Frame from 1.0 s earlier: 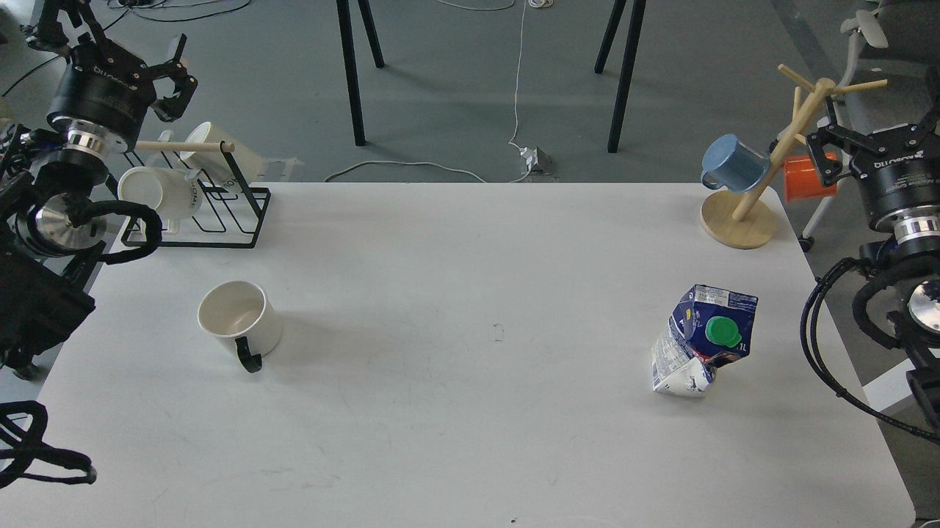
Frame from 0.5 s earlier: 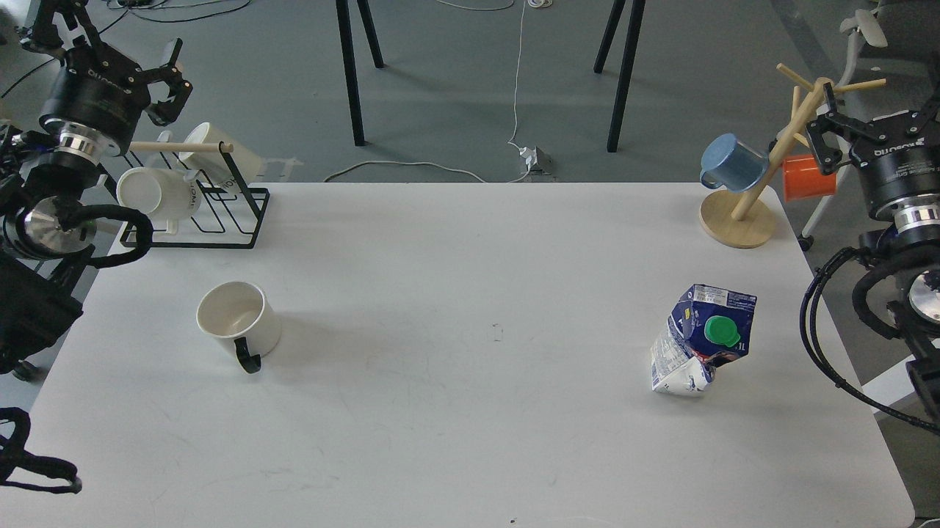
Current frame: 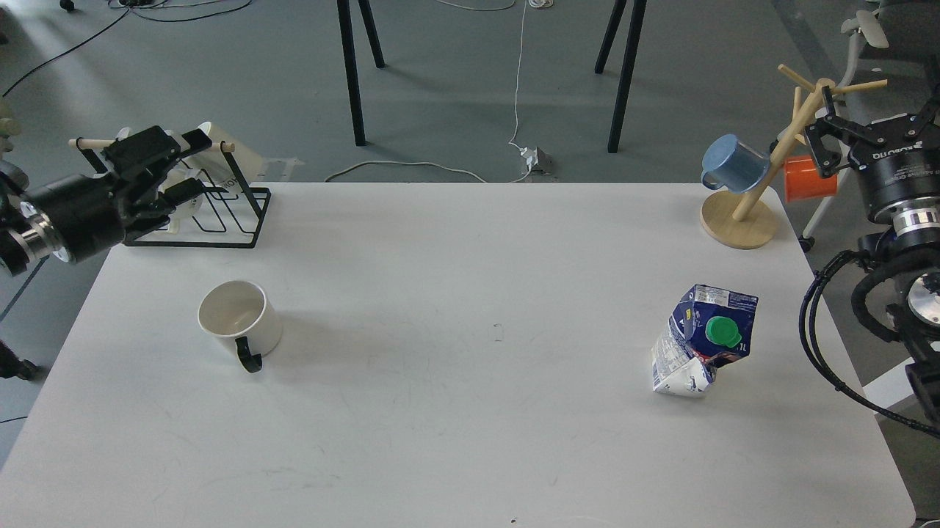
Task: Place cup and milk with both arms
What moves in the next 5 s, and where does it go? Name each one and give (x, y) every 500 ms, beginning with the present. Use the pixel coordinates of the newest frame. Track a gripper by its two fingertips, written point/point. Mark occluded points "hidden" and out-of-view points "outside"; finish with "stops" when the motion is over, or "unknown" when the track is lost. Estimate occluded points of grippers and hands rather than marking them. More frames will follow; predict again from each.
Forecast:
white mug with black handle: (241, 323) (241, 323) (244, 324) (308, 286) (468, 338) (484, 347) stops
robot's left gripper: (198, 145)/(193, 192) (219, 297)/(181, 284) (218, 308)/(214, 306) (274, 266)/(272, 265) (459, 309)/(457, 306) (483, 327)/(463, 304) (465, 197)/(421, 180) (252, 32)/(264, 90) (160, 55)/(226, 104) (152, 87)/(217, 132) (134, 98)/(198, 143)
robot's right gripper: (915, 67)/(822, 93) (914, 68)/(821, 94) (915, 68)/(822, 94) (923, 60)/(828, 86) outside outside (921, 15)/(818, 51) outside/(852, 275) (807, 388)/(738, 403) (722, 397)/(660, 413) (711, 359)/(652, 371)

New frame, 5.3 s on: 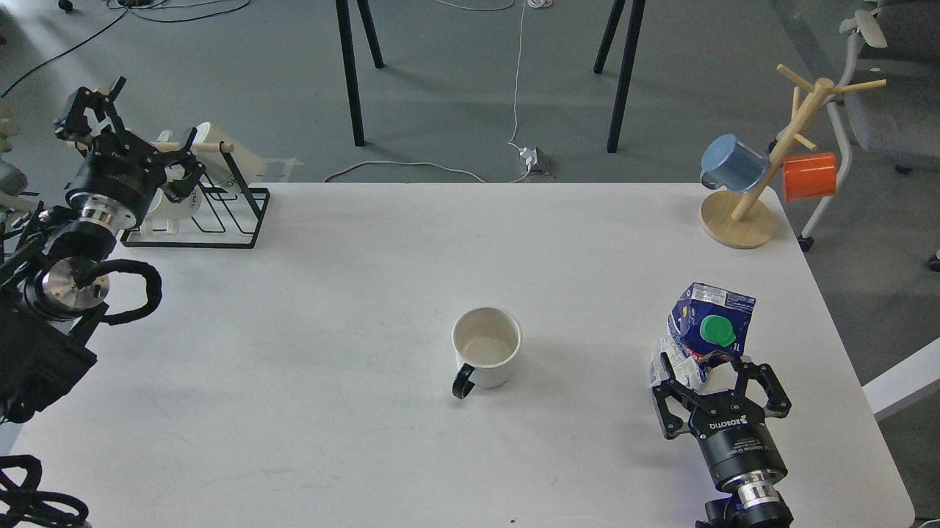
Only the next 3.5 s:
blue and white milk carton with green cap: (701, 339) (675, 335) (623, 327) (577, 327) (567, 332) stops
robot's left gripper: (134, 100)/(198, 144) (124, 107)/(188, 150) (118, 106)/(182, 149) (110, 113)/(174, 156) (108, 115)/(172, 158) (113, 118)/(176, 161) (110, 116)/(175, 157) (88, 100)/(161, 137)
robot's right gripper: (709, 344)/(666, 353) (690, 351)/(675, 354) (616, 317)/(603, 321) (582, 339)/(569, 344) (594, 342)/(543, 362) (603, 357)/(542, 379) (738, 344)/(669, 369) (911, 77)/(807, 110)

